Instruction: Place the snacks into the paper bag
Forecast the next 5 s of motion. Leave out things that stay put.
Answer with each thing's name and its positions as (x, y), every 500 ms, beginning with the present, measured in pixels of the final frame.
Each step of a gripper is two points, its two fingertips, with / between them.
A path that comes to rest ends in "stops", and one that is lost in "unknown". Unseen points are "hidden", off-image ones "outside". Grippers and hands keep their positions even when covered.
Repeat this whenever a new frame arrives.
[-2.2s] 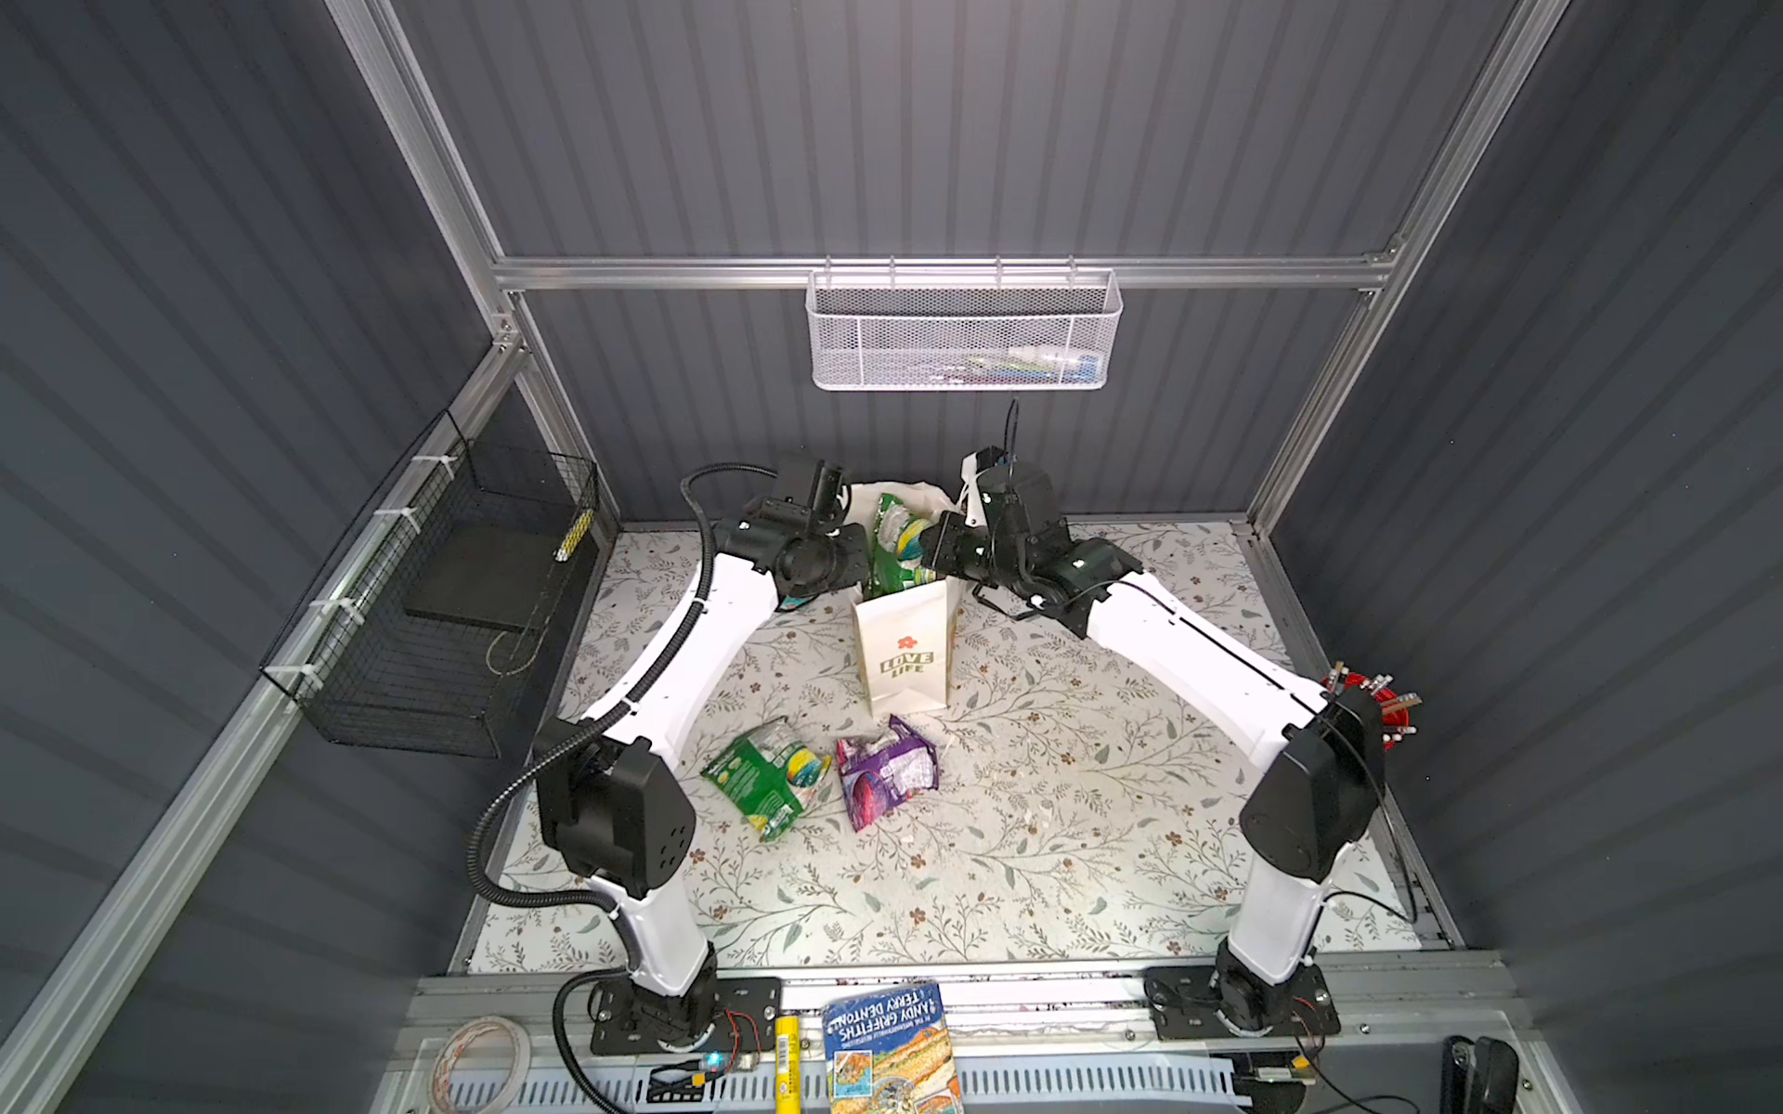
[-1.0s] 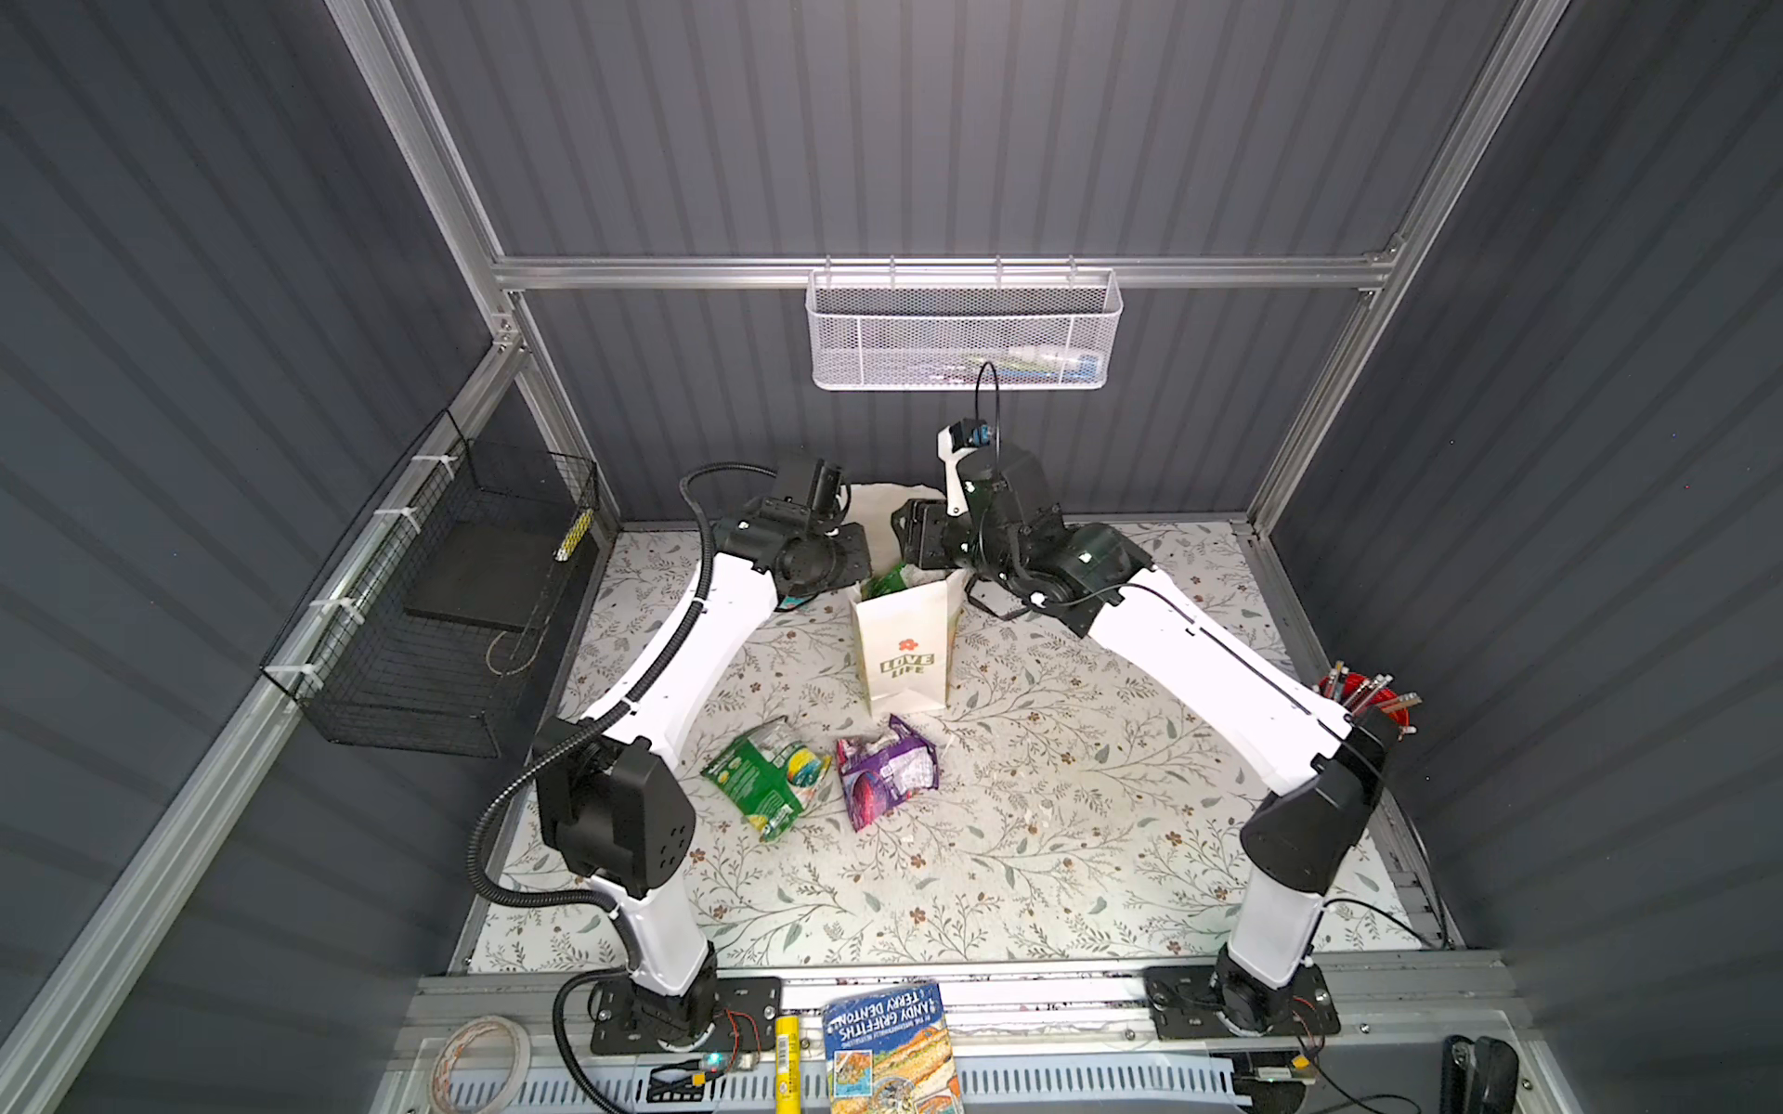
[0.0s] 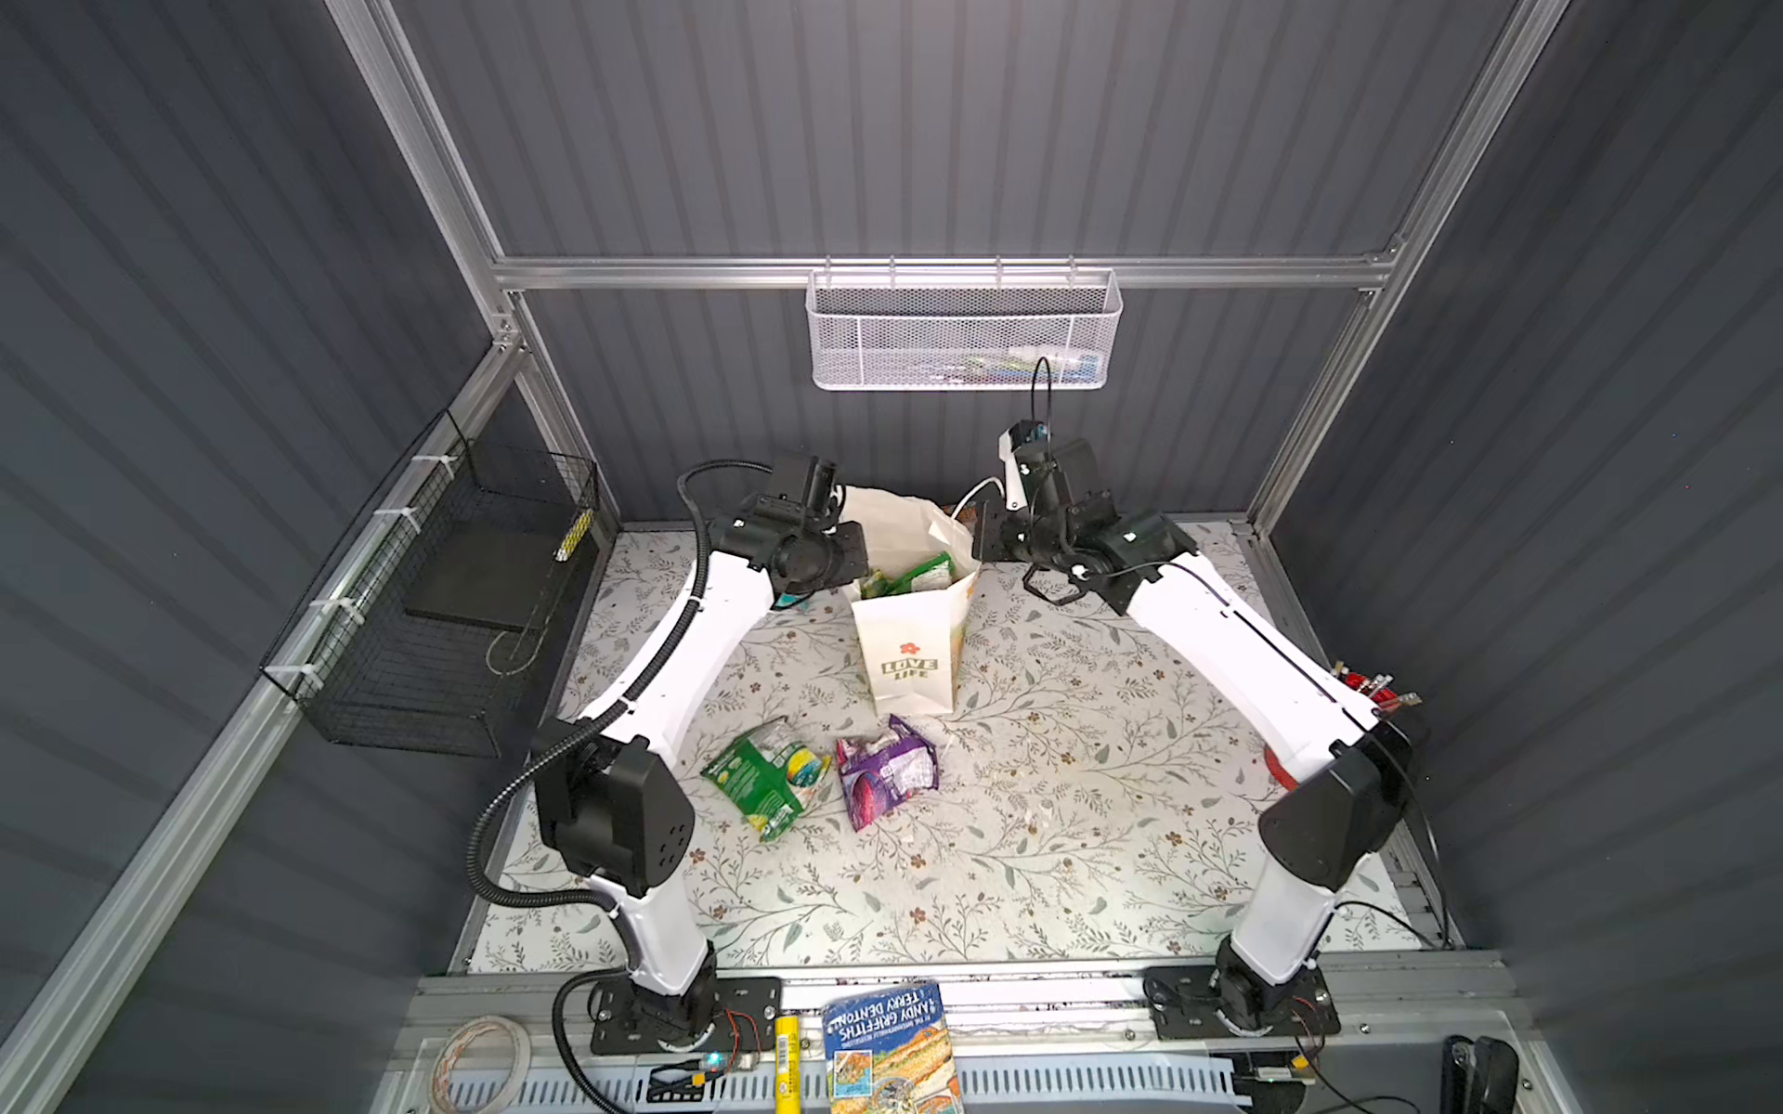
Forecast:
white paper bag: (911, 604) (1015, 651) (1079, 687) stops
green and yellow snack packet: (911, 579) (1015, 626) (1086, 667) (1099, 691) (1093, 692) (1079, 685) stops
robot's left gripper: (852, 563)/(854, 563) (961, 543)/(962, 542) (1030, 657)/(1031, 657) (1046, 629)/(1047, 630) (1015, 630)/(1080, 641) (964, 609)/(1052, 636) (841, 636)/(912, 628) (900, 573)/(956, 567) (913, 572)/(956, 561) (940, 563)/(958, 552) (954, 557)/(954, 556)
robot's right gripper: (978, 516)/(979, 516) (1075, 501)/(1075, 501) (1131, 617)/(1131, 618) (1139, 596)/(1140, 596) (1147, 622)/(1147, 622) (1164, 636)/(1164, 636) stops

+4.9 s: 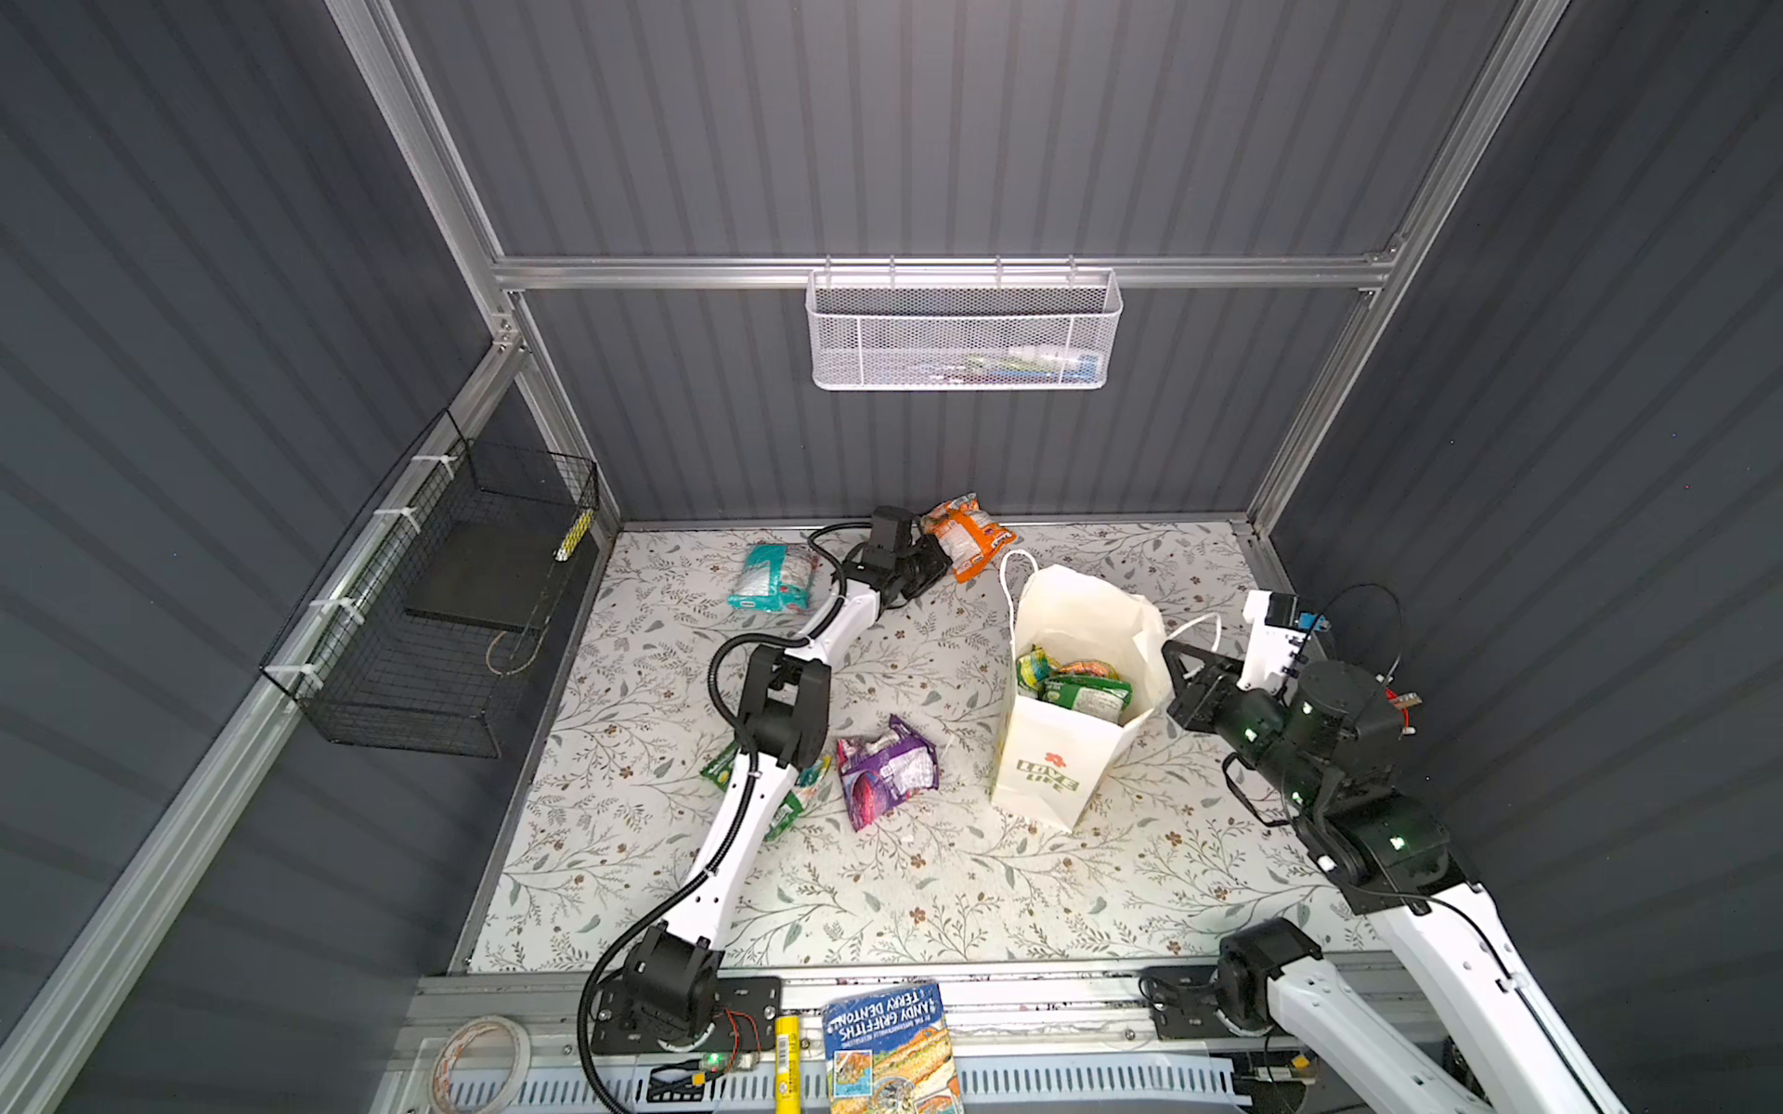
orange snack packet: (967, 538) (937, 561) (866, 615) (861, 618) (860, 618) (855, 614) (854, 612) (857, 597) (865, 647) (872, 711) (875, 714)
robot's left gripper: (951, 561)/(952, 560) (926, 563)/(926, 562) (870, 550)/(871, 550) (835, 618)/(894, 611) (832, 623)/(888, 623) (845, 621)/(865, 620) (847, 641)/(859, 639) (845, 615)/(857, 612) (838, 579)/(851, 577) (807, 633)/(874, 621) (819, 695)/(883, 690)

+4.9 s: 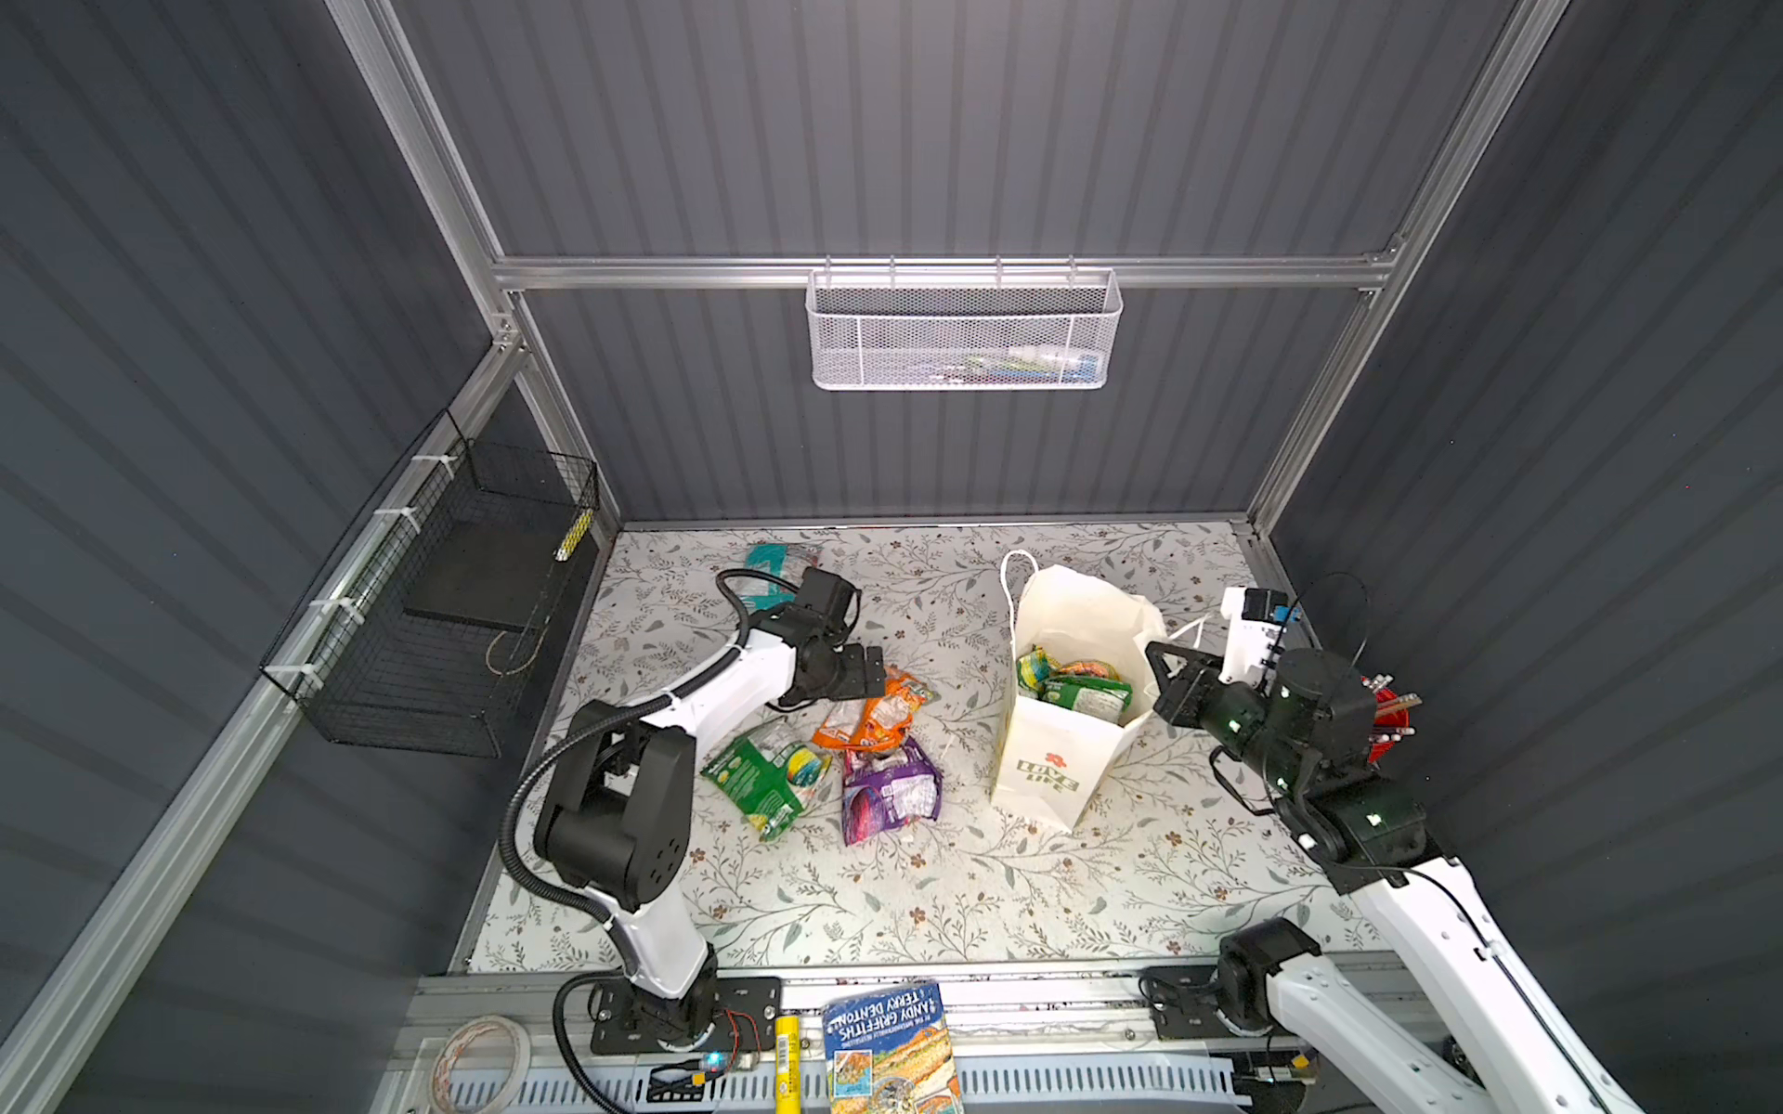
orange snack packet: (875, 713) (878, 719) (875, 720) (873, 721) (870, 718) (871, 703) (920, 607) (1052, 524) (1090, 621) (1095, 652) (1091, 663)
robot's left gripper: (815, 690)/(879, 684) (840, 694)/(903, 695) (851, 677)/(916, 691) (855, 701)/(916, 725) (860, 701)/(911, 721) (862, 712)/(879, 715) (897, 605)/(914, 605) (1077, 530)/(1099, 537) (1090, 629)/(1109, 640) (1075, 634)/(1095, 646) (1069, 654)/(1089, 666)

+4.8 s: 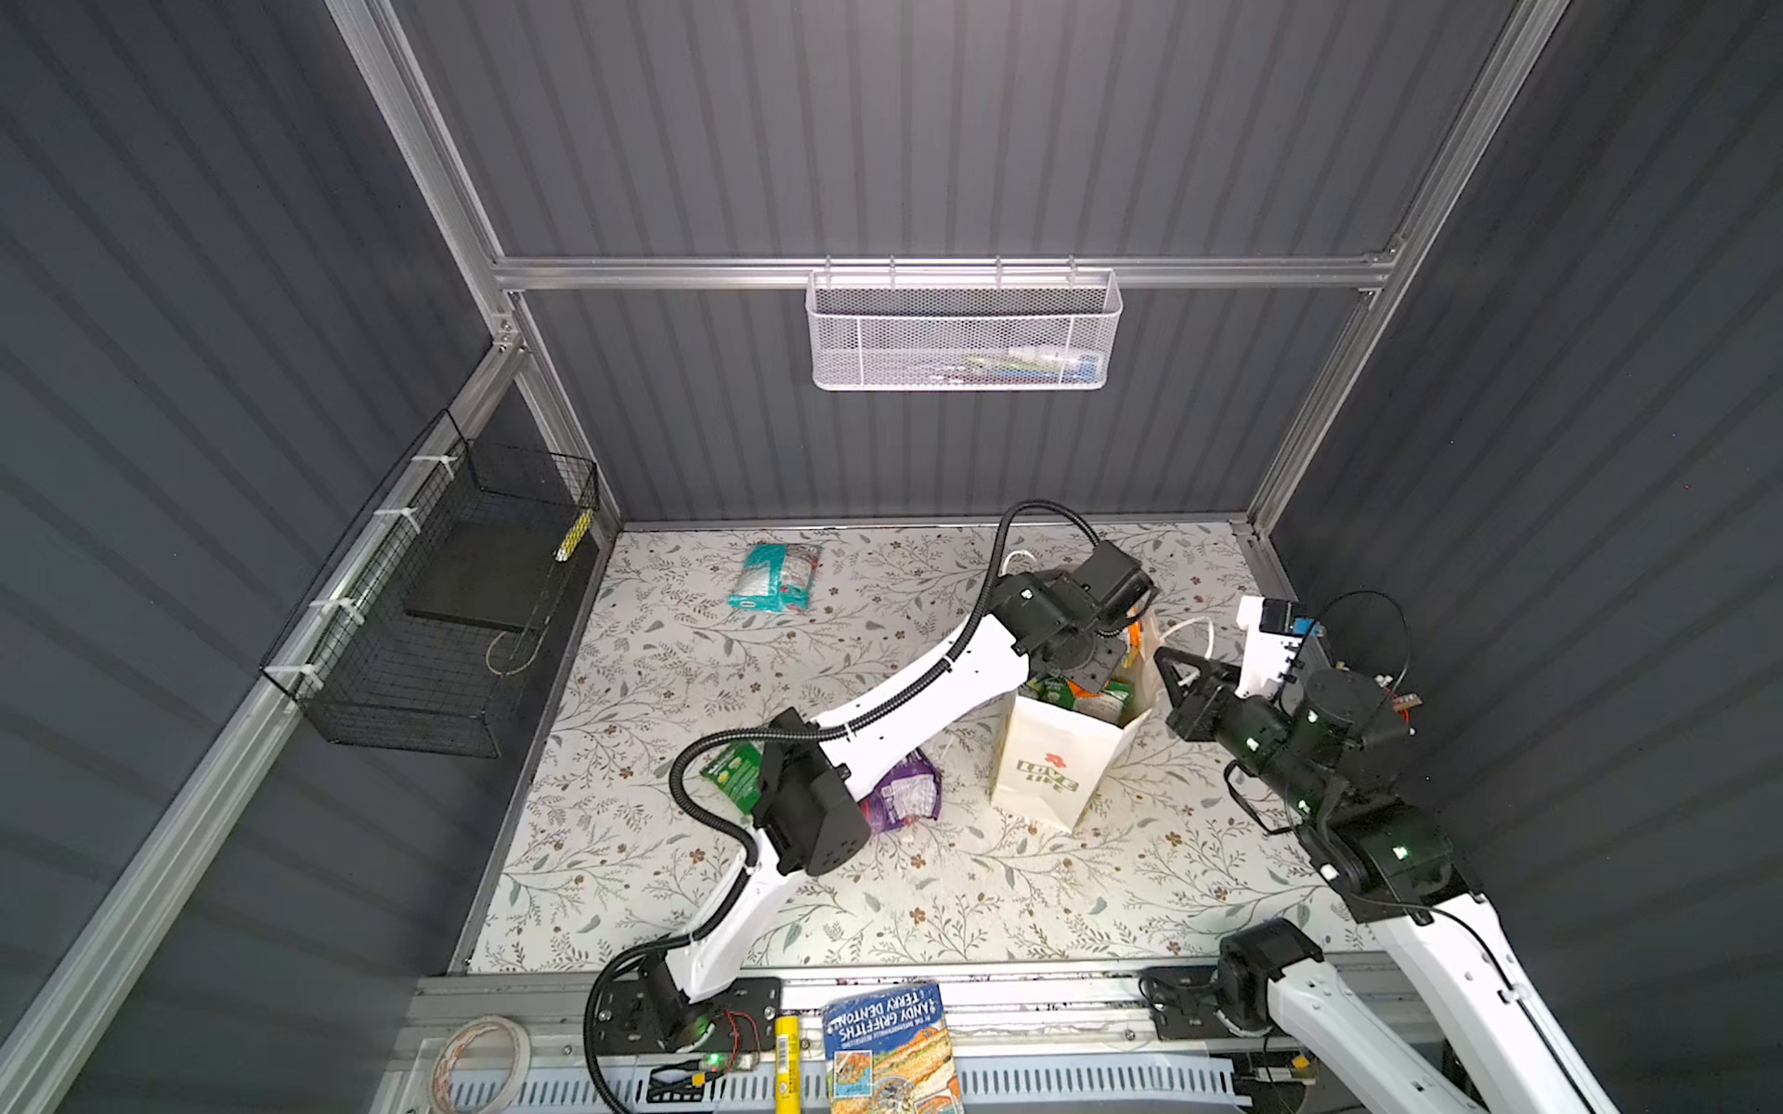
white paper bag: (1073, 699) (1073, 699) (1073, 699) (1073, 699) (1070, 699) (1052, 673) (1044, 676) (1040, 690) stops
green and yellow snack packet: (1075, 691) (1075, 695) (1075, 699) (1075, 699) (1070, 694) (1050, 654) (1042, 660) (1039, 682) (1036, 702) stops
orange snack packet: (1095, 660) (1087, 666) (1080, 670) (1075, 664) (1070, 663) (1044, 626) (1032, 630) (1025, 651) (1020, 668) stops
robot's left gripper: (1069, 642)/(1093, 657) (1069, 651)/(1090, 663) (1072, 629)/(1130, 665) (978, 559)/(1066, 603) (986, 584)/(996, 588) (1002, 554)/(1003, 554) (980, 598)/(986, 599) (916, 572)/(998, 597) (857, 721)/(930, 744) (854, 765)/(924, 785) (855, 776)/(922, 794)
robot's right gripper: (1156, 649)/(1156, 649) (1156, 649)/(1156, 649) (1155, 649)/(1156, 649) (1154, 649)/(1154, 649) (1151, 642)/(1151, 642) (1107, 550)/(1108, 550) (1102, 609)/(1102, 609) (1120, 617)/(1121, 617) stops

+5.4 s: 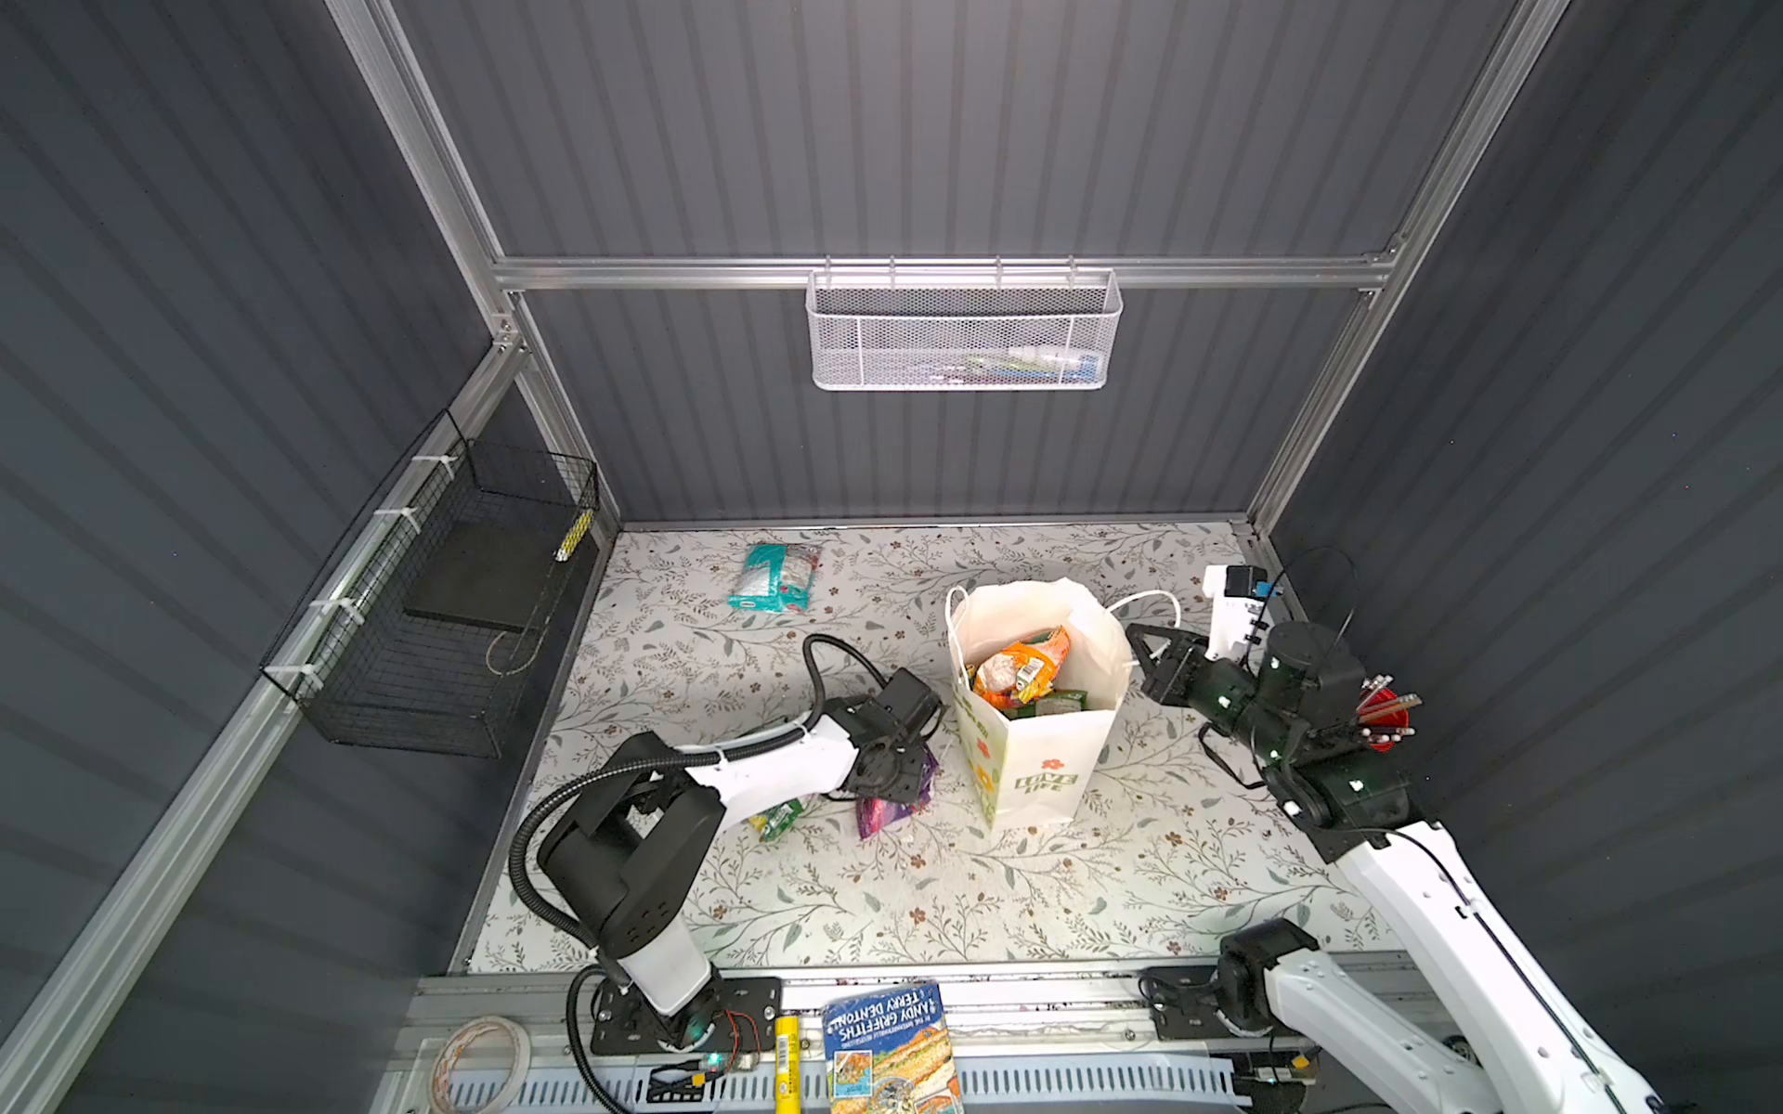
purple snack packet: (891, 788) (878, 734) (897, 650) (967, 540) (1015, 604) (1053, 661) (1054, 684) hidden hidden hidden hidden
robot's left gripper: (882, 779)/(906, 784) (876, 747)/(887, 748) (855, 662)/(869, 662) (957, 549)/(970, 550) (1053, 618)/(1065, 622) (1045, 662)/(1058, 668) (1034, 700)/(1055, 711) (1017, 675)/(1070, 702) (1001, 621)/(1077, 658) (973, 603)/(1051, 643) (837, 625)/(927, 645)

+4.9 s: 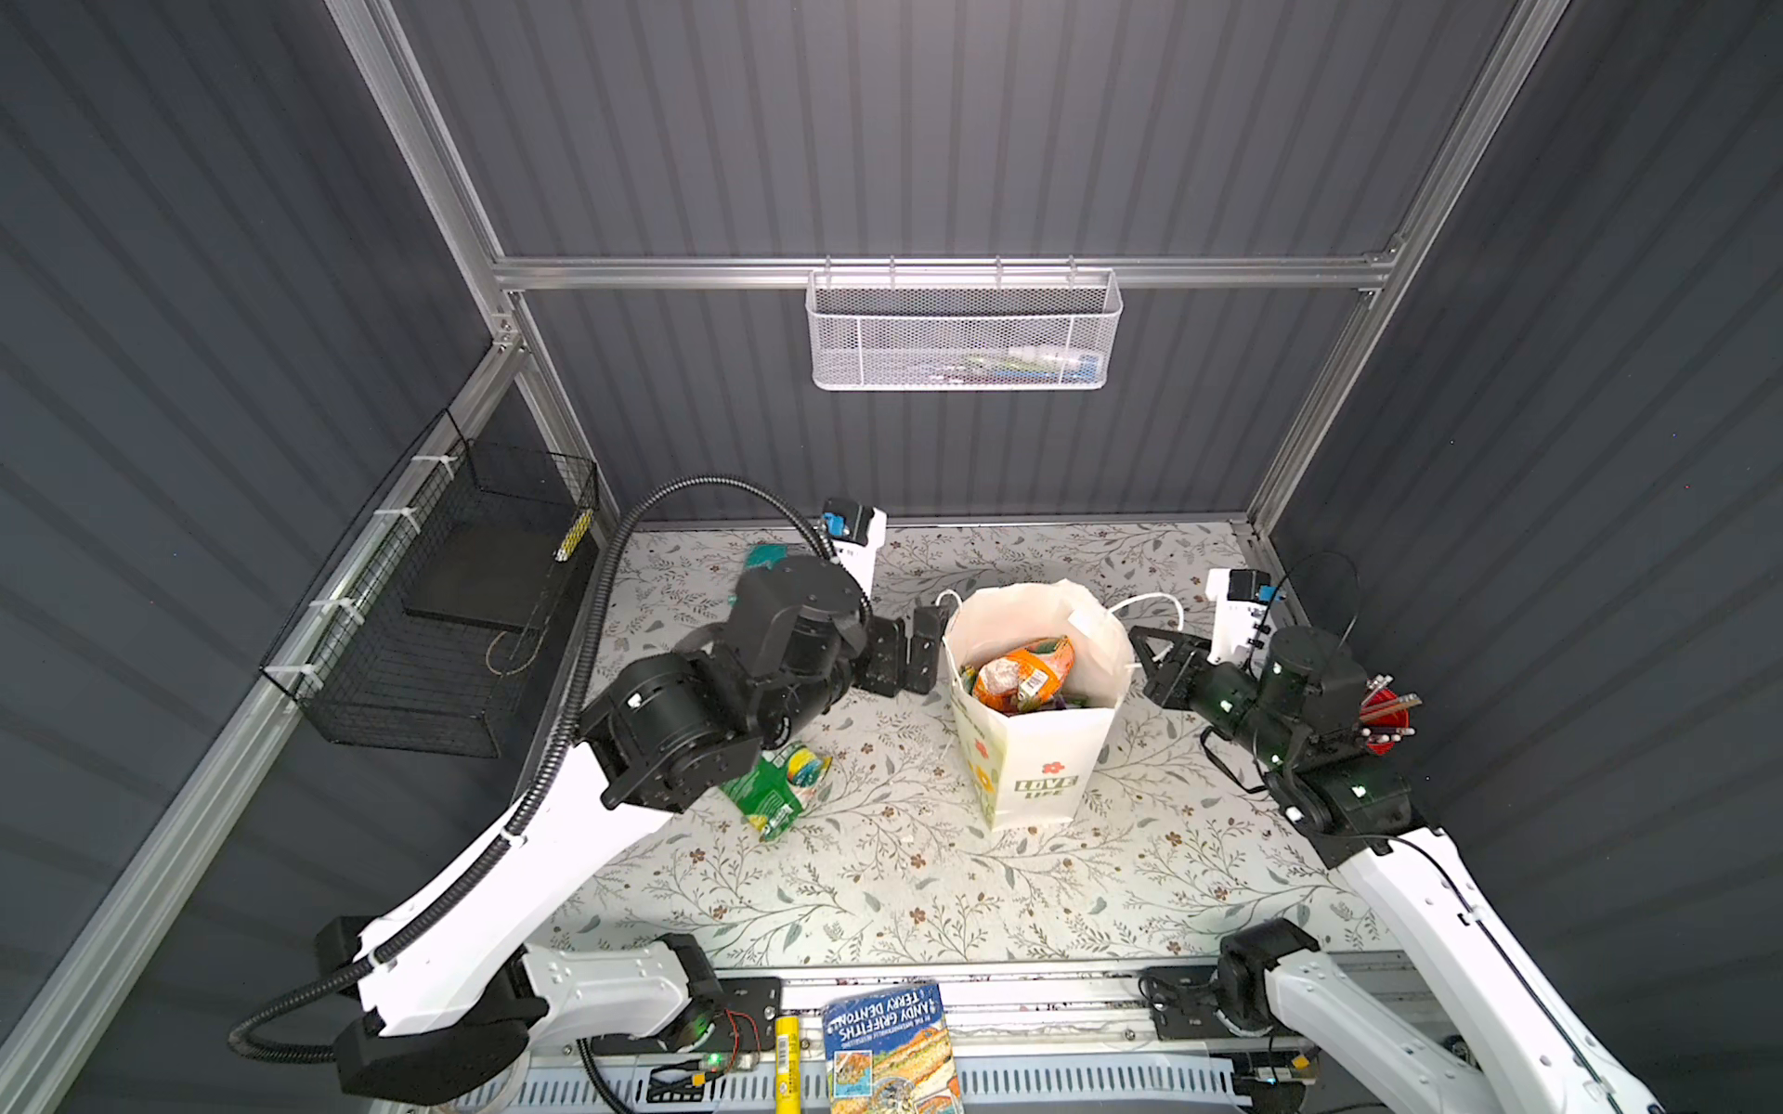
green and yellow snack packet: (766, 777) (766, 777) (766, 777) (769, 780) (772, 783) (781, 775) (798, 764) (806, 723) (799, 621) (873, 557) (1071, 584)
robot's left gripper: (857, 593)/(948, 616) (764, 711)/(849, 713) (746, 768)/(815, 741) (742, 780)/(801, 740) (746, 780)/(803, 741) (760, 768)/(788, 749) (798, 749)/(806, 743) (798, 721)/(804, 717) (794, 623)/(798, 621) (855, 536)/(859, 535) (1060, 577)/(1066, 578)

